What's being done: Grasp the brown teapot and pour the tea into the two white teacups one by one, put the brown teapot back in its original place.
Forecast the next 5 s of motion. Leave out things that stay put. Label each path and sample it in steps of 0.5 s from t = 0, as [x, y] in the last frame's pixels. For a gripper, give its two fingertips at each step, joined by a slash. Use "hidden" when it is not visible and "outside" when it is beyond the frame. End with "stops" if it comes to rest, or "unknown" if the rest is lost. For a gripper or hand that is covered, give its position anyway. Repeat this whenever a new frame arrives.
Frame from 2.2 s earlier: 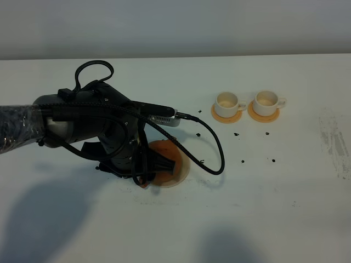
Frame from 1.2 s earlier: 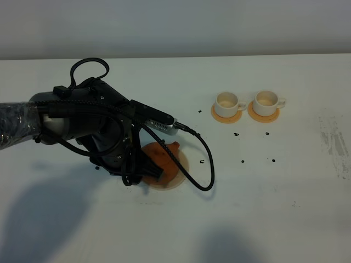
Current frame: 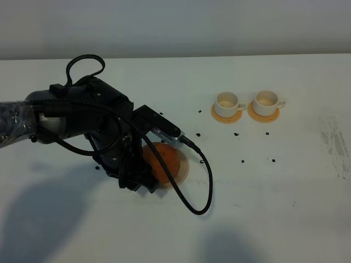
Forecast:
brown teapot: [160, 163] [160, 163] [160, 163] [160, 163] [160, 163] [159, 164] [159, 164] [161, 161] [162, 158] [164, 152] [162, 133]
black robot gripper: [129, 173]/[141, 183] [129, 174]/[141, 184] [130, 175]/[140, 183] [132, 175]/[140, 181] [134, 175]/[140, 180] [135, 175]/[140, 179] [135, 175]/[139, 179] [136, 171]/[141, 175] [137, 168]/[142, 172] [139, 162]/[143, 166] [137, 141]/[141, 144]

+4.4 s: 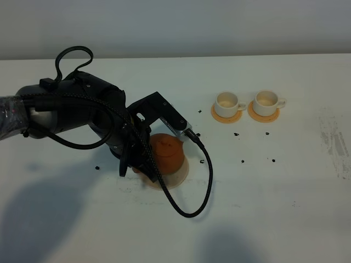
brown teapot: [164, 155] [163, 135] [161, 115] [166, 101] [177, 94] [185, 91] [187, 92] [190, 86] [192, 86] [193, 84] [195, 88]
black robot gripper: [139, 164]/[143, 168] [137, 143]/[142, 147] [136, 122]/[140, 126] [141, 108]/[145, 112] [154, 100]/[158, 104] [163, 96]/[167, 100] [164, 97]/[168, 101] [165, 89]/[170, 93] [167, 88]/[171, 92] [168, 86]/[172, 89] [169, 88]/[173, 92]

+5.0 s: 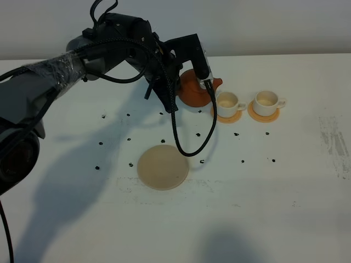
brown teapot: [195, 88] [195, 86] [195, 83] [196, 86] [196, 85] [196, 81] [200, 81] [200, 79] [200, 78] [200, 75] [200, 74]
black robot gripper: [169, 88]/[173, 92] [170, 85]/[173, 89] [170, 81]/[173, 85] [170, 83]/[174, 87] [171, 80]/[173, 84] [172, 76]/[174, 80] [175, 74]/[177, 78] [176, 71]/[177, 76] [176, 68]/[177, 73] [176, 66]/[177, 70] [177, 64]/[178, 69]

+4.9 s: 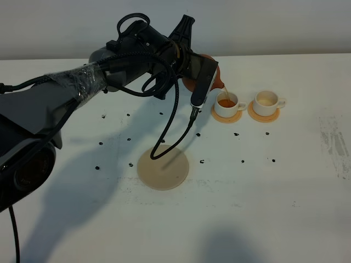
brown teapot: [200, 74] [199, 73] [200, 73] [200, 73] [200, 71] [200, 70] [202, 71] [204, 76] [206, 81] [202, 80] [190, 82]
black robot gripper: [177, 65]/[178, 69] [177, 64]/[177, 68] [177, 63]/[178, 67] [177, 63]/[178, 67] [177, 61]/[178, 65] [178, 60]/[178, 64] [180, 60]/[180, 65] [181, 67]/[181, 71] [181, 74]/[183, 78] [177, 77]/[180, 81] [165, 85]/[169, 89]

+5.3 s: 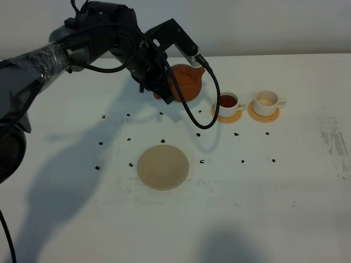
brown teapot: [183, 83] [182, 99] [181, 102] [182, 95] [187, 77] [197, 66] [208, 64] [216, 58] [226, 54] [229, 61] [230, 66]
black robot gripper: [159, 89]/[163, 93] [161, 104]/[165, 107] [161, 107]/[165, 111] [162, 100]/[166, 104] [165, 83]/[169, 87] [173, 72]/[177, 75] [184, 68]/[188, 72] [192, 62]/[196, 66] [201, 58]/[205, 62] [204, 63]/[208, 67] [205, 66]/[208, 70]

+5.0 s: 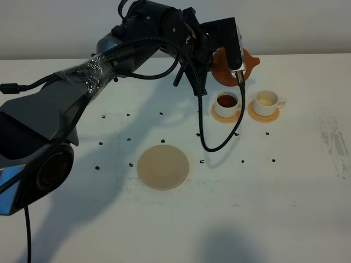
brown teapot: [230, 66] [232, 63] [237, 67] [238, 70] [243, 70] [243, 66] [245, 69] [246, 70] [245, 70] [245, 68] [247, 66]
black robot gripper: [205, 66]/[208, 70] [206, 61]/[209, 66] [211, 63]/[214, 67] [213, 62]/[215, 67] [219, 60]/[221, 64] [221, 56]/[222, 60] [225, 56]/[225, 61] [227, 56]/[227, 61] [228, 55]/[227, 59] [230, 54]/[228, 58] [233, 52]/[231, 56]

